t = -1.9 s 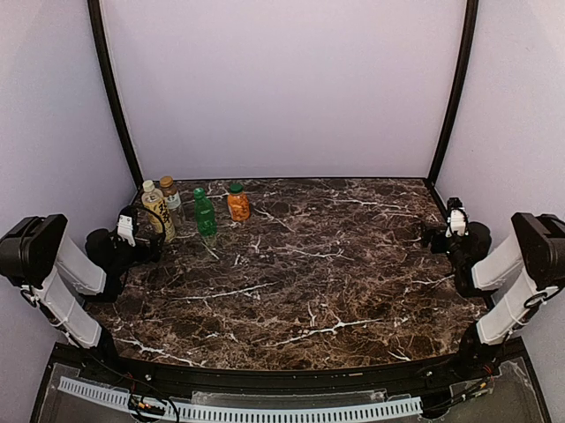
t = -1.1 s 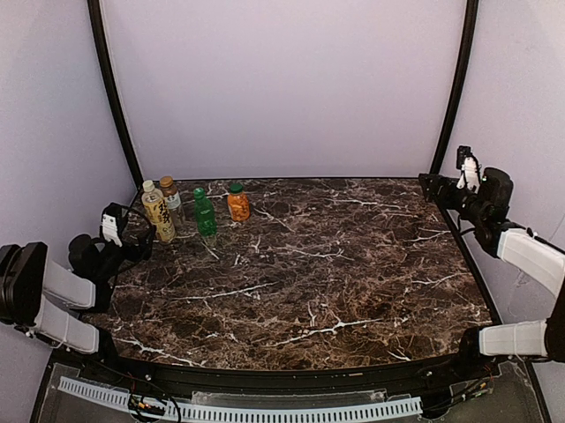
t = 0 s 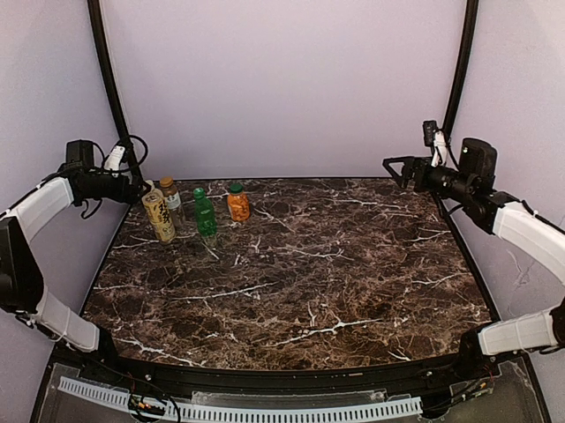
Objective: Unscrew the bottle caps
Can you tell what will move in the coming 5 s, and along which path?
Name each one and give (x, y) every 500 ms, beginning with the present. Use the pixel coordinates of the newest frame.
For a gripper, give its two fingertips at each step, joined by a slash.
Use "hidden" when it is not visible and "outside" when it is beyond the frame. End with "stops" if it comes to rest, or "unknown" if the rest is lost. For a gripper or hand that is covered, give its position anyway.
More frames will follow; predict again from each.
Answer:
yellow-labelled tea bottle: (158, 213) (158, 213) (167, 208) (149, 185) (176, 178) (209, 191) (217, 188) (224, 165) (223, 140) (227, 134) (222, 137)
cream bottle cap: (148, 185) (148, 185) (149, 184) (136, 158) (161, 145) (189, 151) (201, 143) (231, 112) (251, 92) (255, 90) (254, 104)
clear latte bottle with tan cap: (173, 200) (173, 200) (175, 197) (174, 192) (163, 201) (147, 216) (147, 221) stops
robot's left gripper: (129, 181)/(150, 188) (141, 184)/(152, 187) (146, 187)/(151, 188) (113, 155)/(119, 160) (164, 140)/(167, 148) (187, 155)/(188, 163) (189, 147)/(190, 170) (180, 146)/(190, 173) (202, 148)/(219, 178) (217, 159)/(225, 175) (204, 153)/(212, 172)
robot's right gripper: (384, 163)/(406, 162) (381, 174)/(402, 174) (380, 178)/(403, 178) (367, 177)/(388, 173) (285, 170)/(305, 148) (200, 209)/(216, 170) (196, 196)/(205, 179) (214, 147)/(230, 145) (215, 120)/(230, 123) (212, 120)/(235, 125) (263, 106)/(290, 107)

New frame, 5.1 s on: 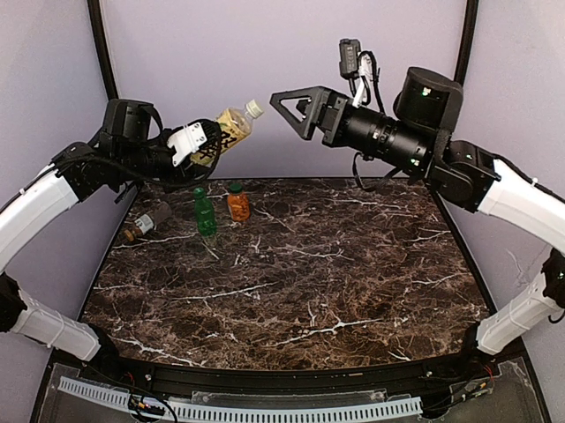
yellow-labelled tea bottle: (221, 137) (224, 151) (222, 147) (217, 151) (210, 197) (211, 221) (226, 196) (227, 169) (224, 161) (221, 163) (212, 198)
cream bottle cap: (254, 108) (264, 139) (263, 138) (259, 141) (253, 187) (253, 213) (264, 187) (266, 162) (265, 157) (262, 158) (252, 193)
robot's left gripper: (198, 149)/(207, 168) (195, 149)/(201, 170) (194, 144)/(200, 166) (194, 149)/(199, 171) (193, 199)/(192, 222) (193, 227)/(189, 249) (203, 195)/(204, 218) (199, 160)/(203, 181) (196, 152)/(201, 173) (196, 154)/(201, 175) (193, 200)/(192, 224)
robot's right gripper: (273, 100)/(298, 105) (254, 131)/(270, 136) (257, 135)/(267, 139) (255, 142)/(261, 143) (250, 198)/(253, 188) (252, 228)/(251, 209) (286, 187)/(305, 143) (269, 149)/(289, 156) (260, 148)/(273, 155) (259, 154)/(265, 157) (243, 196)/(248, 187)

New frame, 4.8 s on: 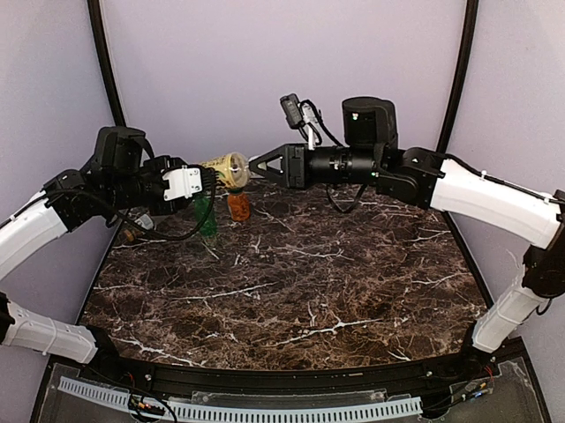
yellow-labelled tea bottle: (218, 173) (204, 227) (213, 231) (220, 193) (222, 166) (221, 164) (217, 165) (210, 202) (212, 224) (220, 211) (217, 171)
cream bottle cap: (257, 167) (247, 223) hidden hidden (262, 157) (261, 156) (255, 156) (249, 193) hidden (255, 204) (255, 163)
robot's left gripper: (195, 172)/(198, 194) (190, 230)/(185, 253) (202, 232)/(196, 256) (207, 192)/(209, 216) (194, 156)/(201, 177) (194, 155)/(201, 176) (193, 157)/(200, 178) (194, 209)/(193, 233) (198, 229)/(194, 253) (203, 211)/(202, 235) (189, 165)/(196, 186)
robot's right gripper: (250, 168)/(256, 167) (242, 233)/(244, 218) (243, 256)/(245, 209) (257, 172)/(283, 144) (255, 142)/(276, 147) (256, 147)/(268, 151) (252, 149)/(259, 150) (241, 206)/(243, 192) (243, 241)/(240, 206) (276, 226)/(291, 163) (256, 149)/(281, 149)

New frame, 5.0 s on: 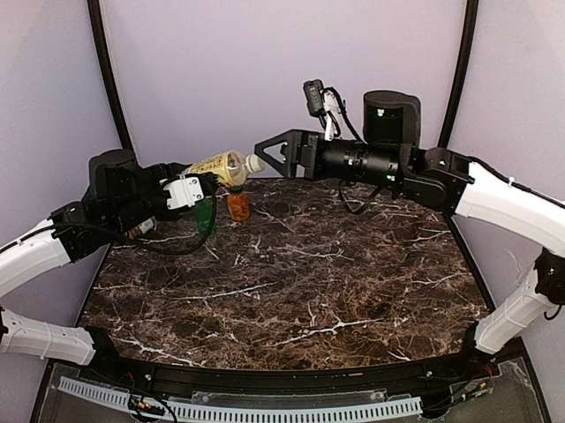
yellow-labelled tea bottle: (217, 171) (213, 166) (212, 166) (211, 169) (208, 203) (204, 237) (205, 255) (208, 254) (210, 253) (212, 251) (215, 246)
cream bottle cap: (255, 163) (253, 158) (252, 157) (251, 157) hidden hidden hidden hidden hidden hidden (294, 284)
robot's left gripper: (189, 165)/(196, 186) (185, 158)/(192, 178) (185, 158)/(192, 179) (187, 165)/(194, 185) (193, 236)/(190, 259) (189, 259)/(183, 281) (200, 249)/(195, 271) (204, 247)/(199, 270) (200, 253)/(194, 276) stops
robot's right gripper: (256, 149)/(281, 149) (247, 154)/(261, 157) (247, 155)/(258, 157) (245, 161)/(252, 161) (243, 238)/(245, 225) (245, 266)/(243, 250) (258, 257)/(256, 241) (262, 254)/(261, 238) (259, 256)/(257, 240) (259, 252)/(256, 229) (261, 250)/(258, 223)

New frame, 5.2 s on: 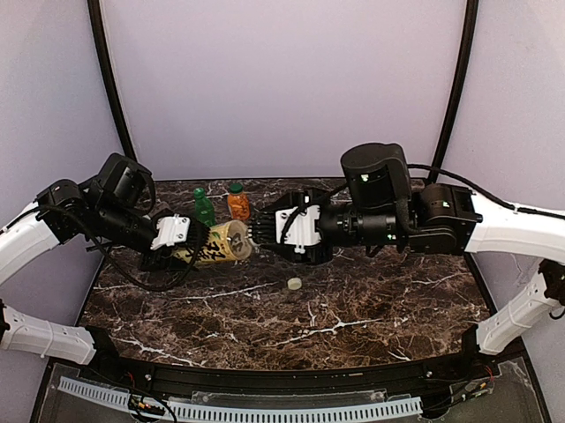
yellow-labelled tea bottle: (216, 243) (224, 214) (223, 215) (242, 219) (350, 225) (433, 229) stops
cream bottle cap: (294, 284) (345, 275) (346, 267) stops
robot's left gripper: (201, 247)/(197, 269) (211, 229)/(210, 251) (212, 229)/(211, 251) (209, 211)/(212, 258) (196, 195)/(207, 242) (195, 198)/(206, 244) (195, 198)/(205, 244) (192, 196)/(204, 242) (145, 164)/(165, 191) (124, 202)/(143, 217) (136, 214)/(150, 227)
robot's right gripper: (263, 243)/(262, 211) (264, 210)/(277, 168) (246, 194)/(250, 182) (256, 179)/(261, 169) (374, 162)/(384, 159) (435, 203)/(445, 202) (432, 204)/(456, 204) (433, 185)/(466, 184) (420, 144)/(451, 145) (388, 156)/(417, 152) (373, 168)/(403, 162)

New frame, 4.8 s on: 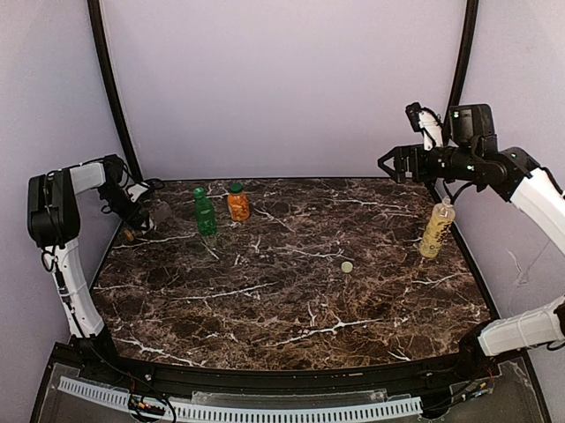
clear latte bottle with tan cap: (147, 221) (146, 219) (140, 203) (149, 171) (190, 165) (206, 180) (208, 178) (214, 158) (224, 136) (218, 142) (206, 155)
robot's left gripper: (132, 215)/(148, 228) (140, 222)/(151, 232) (140, 218)/(147, 225) (135, 150)/(143, 162) (197, 174)/(200, 187) (208, 184)/(210, 197) (208, 186)/(210, 199) (189, 131)/(191, 165) (150, 75)/(156, 115) (204, 126)/(197, 173) (210, 136)/(205, 159)
robot's right gripper: (379, 163)/(408, 157) (366, 170)/(396, 163) (353, 166)/(383, 156) (299, 190)/(322, 140) (233, 214)/(226, 166) (231, 179)/(219, 149) (232, 173)/(222, 155) (235, 173)/(236, 150) (234, 155)/(247, 132) (210, 189)/(215, 169) (203, 195)/(206, 176)

